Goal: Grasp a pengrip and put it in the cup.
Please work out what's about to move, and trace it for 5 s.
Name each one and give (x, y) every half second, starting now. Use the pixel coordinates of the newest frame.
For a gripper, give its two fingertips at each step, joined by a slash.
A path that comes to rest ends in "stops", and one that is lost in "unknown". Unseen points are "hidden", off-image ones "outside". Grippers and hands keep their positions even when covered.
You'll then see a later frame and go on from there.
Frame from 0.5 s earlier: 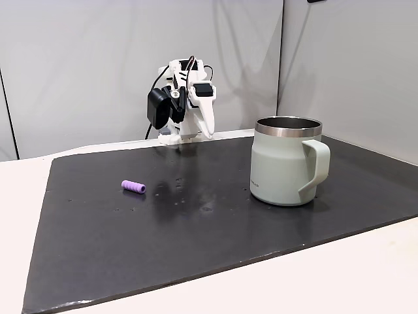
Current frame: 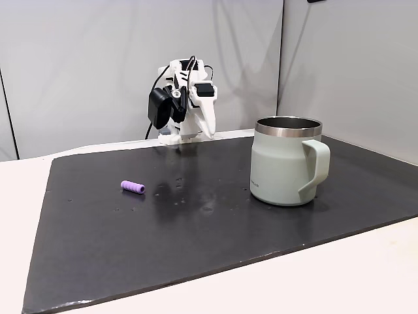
purple pen grip: (133, 187) (133, 187) (133, 187) (133, 187) (133, 187) (133, 187) (133, 187) (136, 186) (137, 151) (206, 68) (278, 73)
white robot gripper: (213, 134)/(211, 138) (194, 123)/(194, 125) (175, 112)/(176, 112) (157, 101)/(159, 99) (140, 129)/(143, 123) (135, 156)/(138, 148) (133, 182)/(136, 173) (134, 191)/(136, 184) (135, 156)/(137, 152) (207, 69)/(203, 70) (282, 73)/(274, 75)

